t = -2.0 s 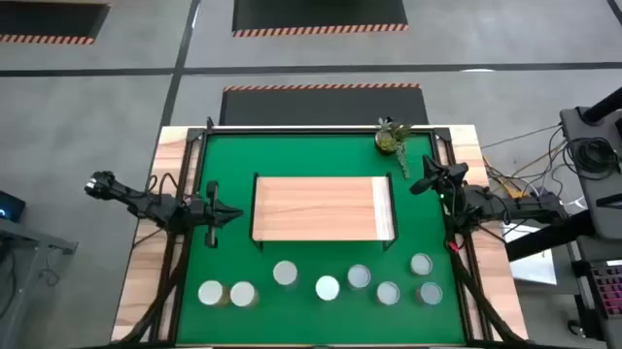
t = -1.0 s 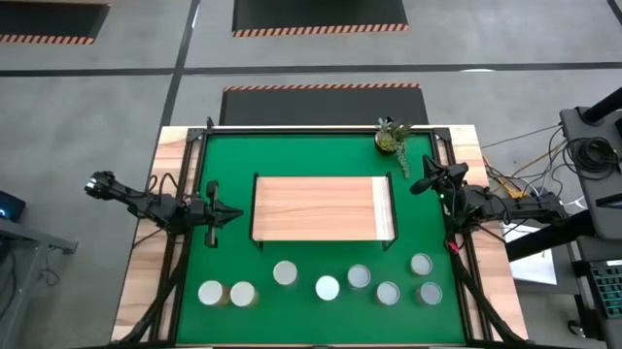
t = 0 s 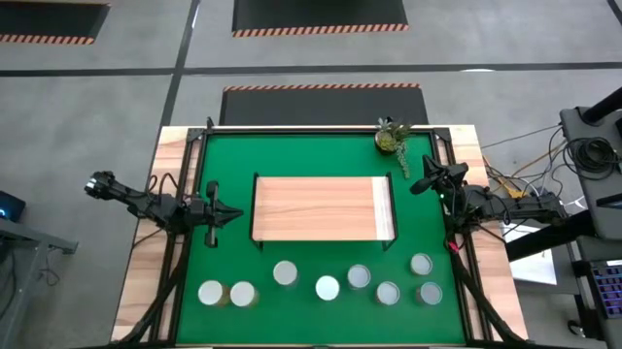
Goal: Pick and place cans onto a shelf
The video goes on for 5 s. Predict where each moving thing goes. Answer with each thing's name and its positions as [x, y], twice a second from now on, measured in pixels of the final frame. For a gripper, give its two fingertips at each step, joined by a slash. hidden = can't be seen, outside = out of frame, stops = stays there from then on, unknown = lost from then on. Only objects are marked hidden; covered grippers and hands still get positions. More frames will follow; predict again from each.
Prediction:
robot's left gripper: [243, 212]/[243, 212] [243, 212]/[243, 212] [243, 212]/[243, 212] [219, 194]/[219, 194] [202, 184]/[202, 184] [245, 203]/[245, 203] [293, 263]/[293, 263] [288, 268]/[288, 268] [286, 259]/[286, 259] [288, 240]/[288, 240] [286, 231]/[286, 231]
robot's right gripper: [422, 156]/[422, 156] [422, 156]/[422, 156] [422, 156]/[422, 156] [413, 161]/[413, 161] [406, 165]/[406, 165] [413, 173]/[413, 173] [416, 215]/[416, 215] [398, 249]/[398, 249] [401, 260]/[401, 260] [395, 245]/[395, 245] [390, 228]/[390, 228]

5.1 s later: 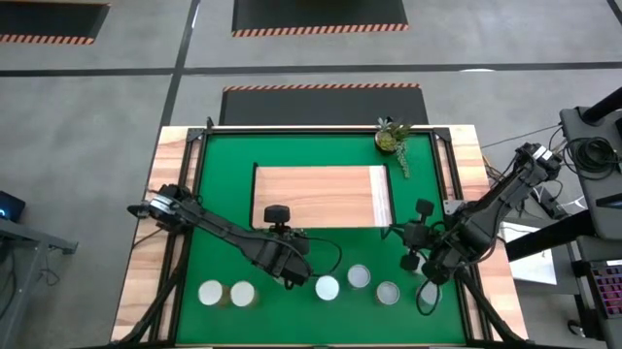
robot's left gripper: [286, 229]/[286, 229] [292, 262]/[292, 262] [285, 281]/[286, 285] [289, 275]/[293, 289] [283, 270]/[293, 287] [282, 266]/[290, 286] [283, 267]/[291, 288] [278, 269]/[287, 296] [281, 261]/[289, 286] stops
robot's right gripper: [390, 226]/[390, 226] [390, 240]/[390, 240] [385, 252]/[385, 252] [396, 263]/[396, 263] [409, 247]/[409, 247] stops

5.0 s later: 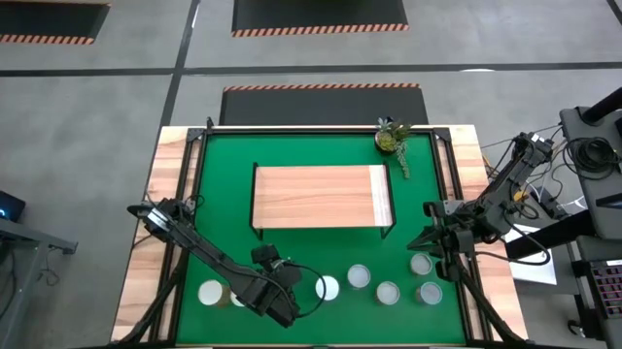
robot's left gripper: [281, 260]/[290, 283] [283, 264]/[290, 285] [295, 251]/[296, 277] [306, 200]/[303, 224] [306, 184]/[303, 208] [303, 186]/[300, 210] [303, 183]/[299, 210] [299, 186]/[297, 213] [301, 190]/[301, 193] [301, 196]/[301, 196] [299, 197]/[299, 197]

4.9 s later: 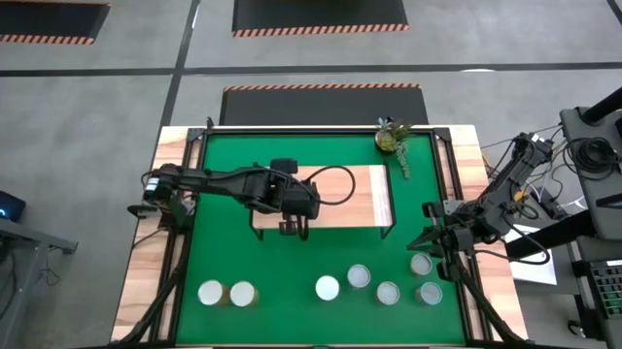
robot's left gripper: [300, 198]/[300, 198] [288, 184]/[288, 184] [286, 177]/[286, 177] [295, 172]/[295, 172] [305, 191]/[305, 191] [302, 181]/[302, 181] [296, 176]/[296, 176] [295, 175]/[295, 175] [308, 245]/[308, 245] [266, 304]/[266, 304] [249, 300]/[249, 300]

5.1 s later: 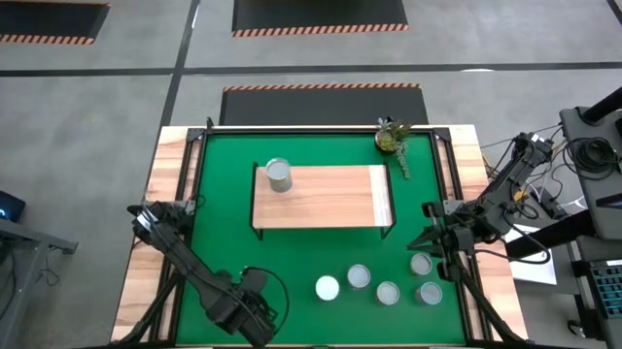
robot's left gripper: [248, 299]/[249, 299] [232, 285]/[250, 297] [232, 283]/[251, 296] [233, 284]/[252, 298] [234, 284]/[253, 297] [235, 285]/[254, 297] [231, 280]/[250, 293] [233, 281]/[252, 295] stops

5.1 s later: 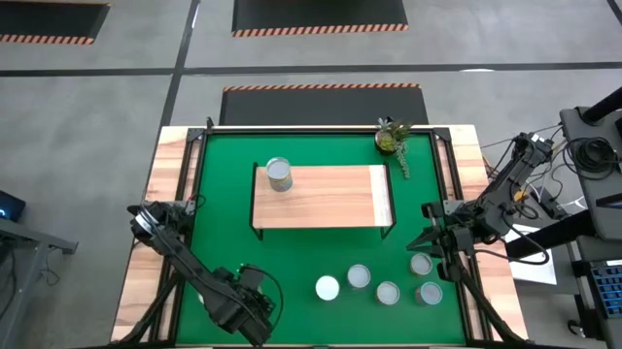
can with green label: [249, 294] [263, 288] [294, 276] hidden hidden [298, 210] stops
robot's left gripper: [237, 282]/[258, 296] [241, 286]/[259, 297] [279, 265]/[298, 280] [292, 212]/[311, 227] [291, 198]/[310, 212] [289, 198]/[307, 213] [288, 196]/[307, 214] [305, 235]/[308, 262] [311, 281]/[309, 293] [275, 242]/[275, 243] [263, 226]/[263, 226]
robot's right gripper: [407, 249]/[407, 249] [407, 249]/[407, 249] [407, 249]/[407, 249] [407, 249]/[407, 249] [406, 249]/[406, 249] [406, 249]/[406, 249] [406, 249]/[406, 249] [400, 240]/[400, 240] [374, 217]/[374, 217] [342, 206]/[342, 206] [313, 212]/[313, 212]

